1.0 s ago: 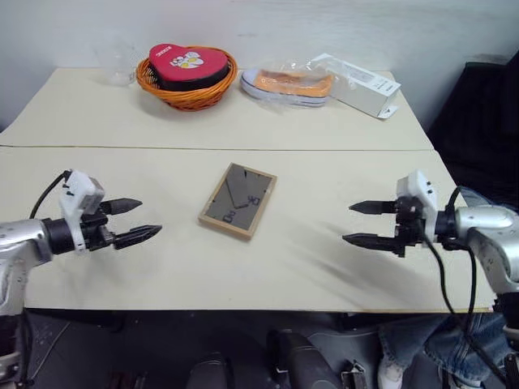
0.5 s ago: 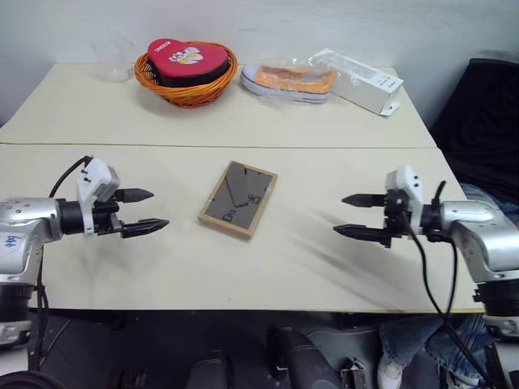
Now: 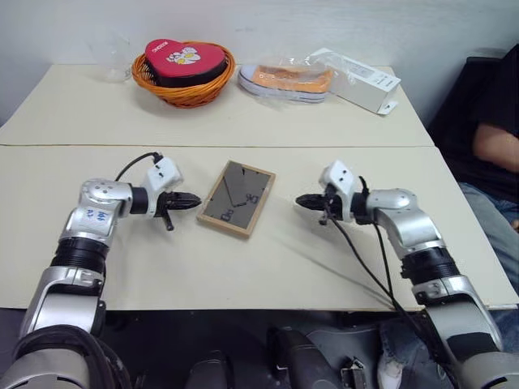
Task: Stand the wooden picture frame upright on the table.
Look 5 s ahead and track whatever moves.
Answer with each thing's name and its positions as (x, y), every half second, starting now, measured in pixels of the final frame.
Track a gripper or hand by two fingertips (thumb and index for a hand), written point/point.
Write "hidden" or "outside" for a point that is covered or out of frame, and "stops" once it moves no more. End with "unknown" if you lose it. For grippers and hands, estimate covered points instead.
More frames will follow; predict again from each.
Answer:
wooden picture frame: (237, 199) (262, 205) (260, 205) (256, 205) (249, 200) (259, 200) (264, 196) (264, 190) (265, 188) (259, 188) (266, 190)
left gripper: (200, 199)/(201, 202) (234, 217)/(234, 220) (234, 230)/(236, 231) (247, 224)/(254, 221) (247, 224)/(253, 222) (253, 227)/(259, 226) (255, 222)/(262, 221) (251, 217)/(259, 216) (254, 214)/(261, 213) (204, 207)/(210, 207) (191, 194)/(207, 214)
right gripper: (296, 199)/(295, 201) (288, 199)/(288, 201) (287, 205)/(287, 207) (286, 211)/(286, 215) (289, 207)/(287, 218) (283, 177)/(269, 205) (276, 186)/(262, 207) (317, 212)/(319, 173) (285, 183)/(282, 165) (281, 180)/(276, 168) (275, 204)/(268, 207)
person's hand: outside (501, 224)/(508, 233) (501, 227)/(508, 234) (507, 232)/(513, 239) (501, 226)/(508, 234) (503, 226)/(508, 234) (502, 227)/(508, 235) (500, 225)/(506, 233) (494, 220)/(501, 228) (486, 214)/(492, 222) (496, 223)/(502, 231)

